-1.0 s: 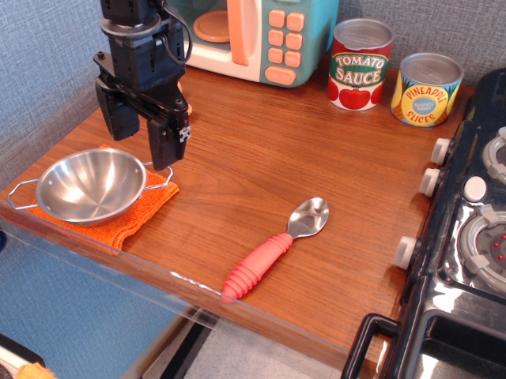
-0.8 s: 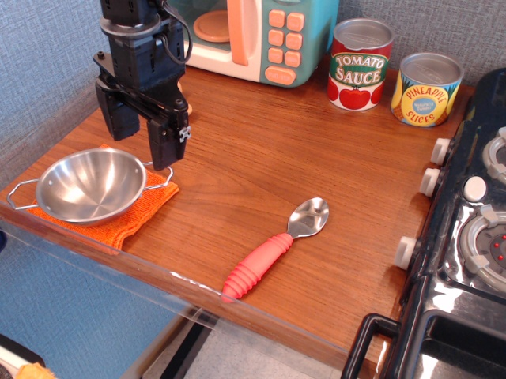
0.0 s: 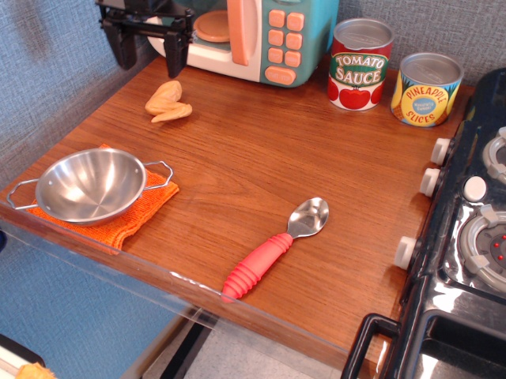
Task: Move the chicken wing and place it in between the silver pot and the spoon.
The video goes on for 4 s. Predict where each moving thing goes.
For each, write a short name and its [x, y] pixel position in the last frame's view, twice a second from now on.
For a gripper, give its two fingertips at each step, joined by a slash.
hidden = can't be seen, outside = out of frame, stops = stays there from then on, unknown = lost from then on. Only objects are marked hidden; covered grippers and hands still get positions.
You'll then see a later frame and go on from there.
toy chicken wing: [168, 103] [168, 103] [168, 103] [172, 102] [176, 87] [197, 147] [198, 210] [189, 230] [187, 235]
black robot gripper: [126, 67]/[174, 76] [123, 85]/[171, 89] [143, 103]/[190, 107] [149, 103]/[194, 108] [152, 84]/[198, 90] [179, 137]/[225, 155] [183, 197]/[227, 223] [173, 210]/[218, 242] [163, 176]/[213, 206]

